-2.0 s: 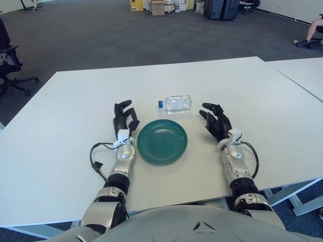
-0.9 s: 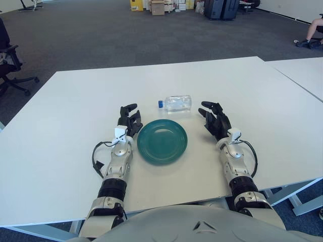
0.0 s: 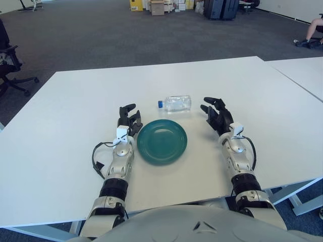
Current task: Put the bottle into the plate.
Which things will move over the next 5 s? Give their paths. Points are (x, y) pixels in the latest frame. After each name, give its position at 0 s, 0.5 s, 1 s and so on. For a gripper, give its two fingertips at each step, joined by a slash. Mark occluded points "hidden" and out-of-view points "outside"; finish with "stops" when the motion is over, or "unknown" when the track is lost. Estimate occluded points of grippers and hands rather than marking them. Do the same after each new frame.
green plate: (162, 142) (162, 142) (163, 142) (164, 141) (166, 141) (168, 141) stops
left gripper: (131, 117)/(135, 105) (131, 116)/(134, 104) (132, 116)/(135, 104) (135, 115)/(139, 103) (137, 115)/(141, 103) (139, 115)/(143, 103) (141, 115)/(145, 104) stops
right gripper: (209, 107)/(204, 99) (228, 60)/(229, 41) (220, 42)/(224, 16) (183, 36)/(190, 3) (171, 73)/(173, 45) (168, 101)/(166, 78) (172, 106)/(170, 83) (174, 109)/(172, 86) (174, 112)/(172, 89) (174, 115)/(173, 93) (174, 117)/(172, 95)

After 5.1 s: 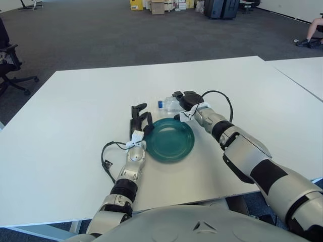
clear plastic bottle with blue cap: (176, 104) (175, 105) (175, 105) (175, 105) (177, 111) (177, 112) (177, 112) (177, 112) (178, 112) (179, 111) (180, 110)
right gripper: (174, 117)/(172, 95) (173, 118)/(172, 96) (173, 118)/(172, 96) (173, 118)/(172, 96) (173, 120)/(174, 102) (173, 120)/(175, 103) (173, 120)/(175, 103) (174, 120)/(175, 103) (175, 120)/(176, 103) (176, 119)/(178, 102) (177, 117)/(179, 101)

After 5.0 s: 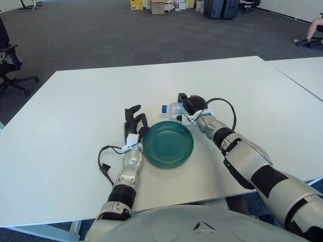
clear plastic bottle with blue cap: (180, 110) (179, 107) (179, 101) (178, 92) (171, 86) (165, 101) (163, 112) (164, 122) (166, 133) (167, 142) (168, 146)
left gripper: (136, 118)/(140, 106) (135, 118)/(140, 106) (135, 118)/(140, 106) (135, 118)/(140, 106) (134, 118)/(139, 106) (129, 118)/(133, 106) (125, 117)/(129, 104) (124, 116)/(127, 104) (123, 116)/(126, 103) stops
right gripper: (177, 117)/(179, 101) (177, 115)/(178, 98) (176, 110)/(178, 93) (175, 101)/(178, 83) (170, 96)/(170, 77) (165, 112)/(161, 93) (166, 122)/(158, 103) (168, 131)/(158, 113) (172, 141)/(159, 124) (175, 149)/(159, 133) (176, 155)/(159, 139)

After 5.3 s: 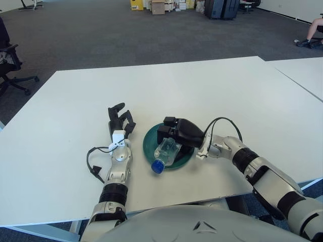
clear plastic bottle with blue cap: (168, 149) (169, 148) (168, 142) (167, 141) (167, 142) (166, 143) (166, 143) (169, 143) (173, 143) (178, 143) (179, 142)
right gripper: (176, 158)/(159, 143) (175, 159)/(159, 141) (174, 152)/(158, 135) (173, 151)/(158, 134) (173, 151)/(158, 134) (173, 152)/(158, 136) (173, 152)/(158, 135) (176, 152)/(158, 135) (182, 153)/(160, 135) (187, 154)/(161, 135) (189, 153)/(158, 131)

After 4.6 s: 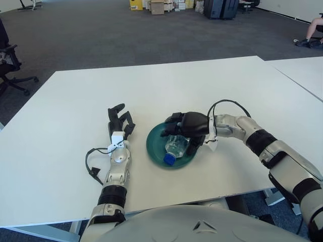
right gripper: (188, 154)/(161, 135) (189, 152)/(158, 131) (186, 146)/(155, 121) (183, 129)/(155, 99) (190, 105)/(169, 75) (200, 100)/(188, 71) (198, 116)/(193, 91) (198, 114)/(193, 95) (201, 108)/(194, 99) (199, 108)/(196, 98) (198, 109)/(196, 97)

